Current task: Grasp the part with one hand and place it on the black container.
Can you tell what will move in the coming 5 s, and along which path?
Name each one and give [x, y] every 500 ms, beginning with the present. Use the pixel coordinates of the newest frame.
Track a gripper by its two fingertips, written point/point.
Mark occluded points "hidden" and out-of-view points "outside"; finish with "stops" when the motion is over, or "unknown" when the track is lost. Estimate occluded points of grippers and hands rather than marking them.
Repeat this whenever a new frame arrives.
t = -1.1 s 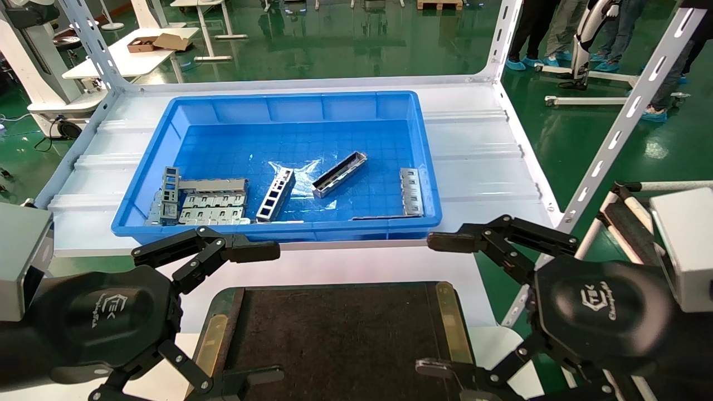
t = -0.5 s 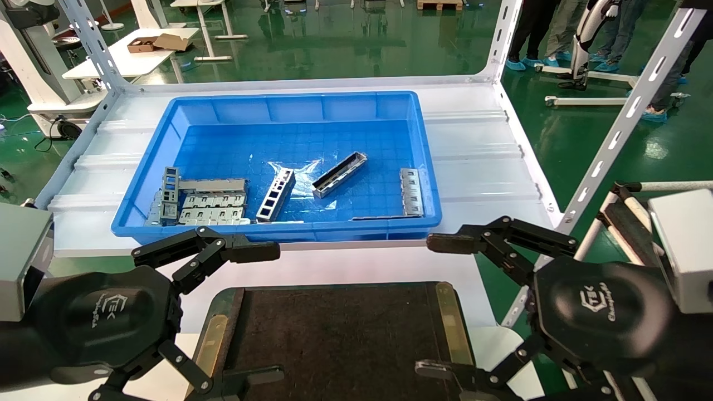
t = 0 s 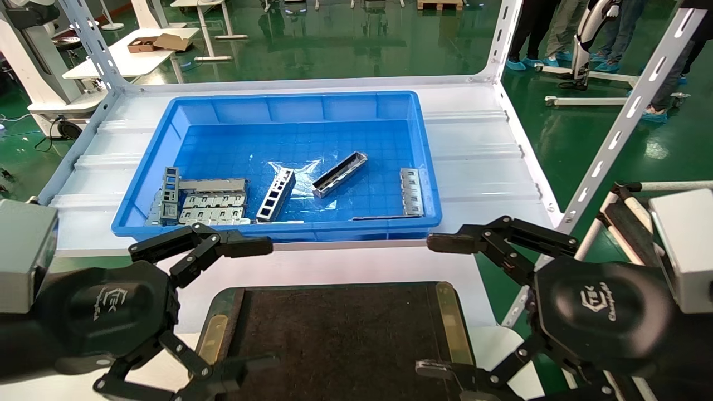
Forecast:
silver metal bracket: [339, 175] [339, 175] [339, 175] [339, 175] [339, 175] [339, 175] [340, 175] [346, 160] [355, 211] [365, 278] [371, 341]
robot's left gripper: [248, 331]/[247, 242] [305, 239]/[288, 185] [342, 191]/[319, 154] [352, 173]/[325, 144] [346, 181]/[318, 155] [344, 188]/[319, 165] [339, 188]/[323, 173] [343, 171]/[335, 163] [361, 174]/[356, 164] [359, 252]/[357, 238] [355, 354]/[351, 341]
robot's right gripper: [432, 351]/[437, 254] [432, 351]/[437, 254] [432, 351]/[437, 254] [432, 351]/[437, 254] [432, 351]/[437, 254] [429, 345]/[434, 257] [420, 328]/[425, 269] [416, 307]/[417, 286] [415, 298]/[416, 293] stops

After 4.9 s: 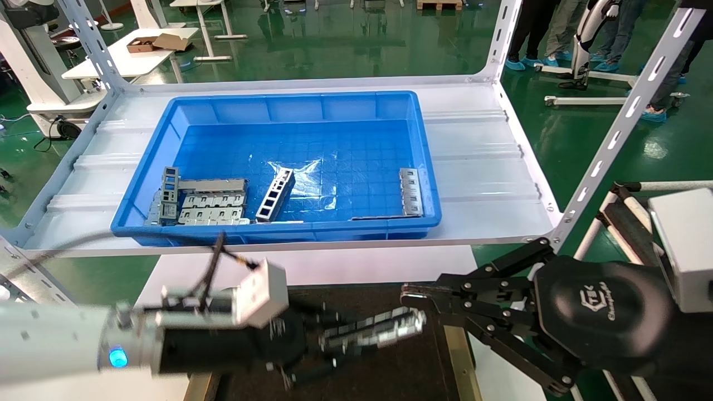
silver metal bracket: [373, 332] [360, 359] [346, 323] [339, 311] [338, 315] [336, 319] [345, 322] stops
robot's left gripper: [355, 340]/[352, 326] [346, 357]/[339, 350] [342, 327]/[334, 326] [335, 320]/[327, 321] [335, 323]/[327, 325] [338, 326]/[330, 329] [345, 322]/[331, 326] [353, 327]/[327, 323] [338, 348]/[307, 330] [313, 351]/[286, 322] unknown
robot's right gripper: [415, 298]/[416, 294] [415, 298]/[416, 294] [415, 298]/[416, 294] [415, 298]/[416, 294] [415, 298]/[416, 294] [415, 300]/[416, 292] [416, 312]/[419, 281] [423, 334]/[428, 264] [431, 349]/[436, 256] [432, 351]/[437, 254] unknown

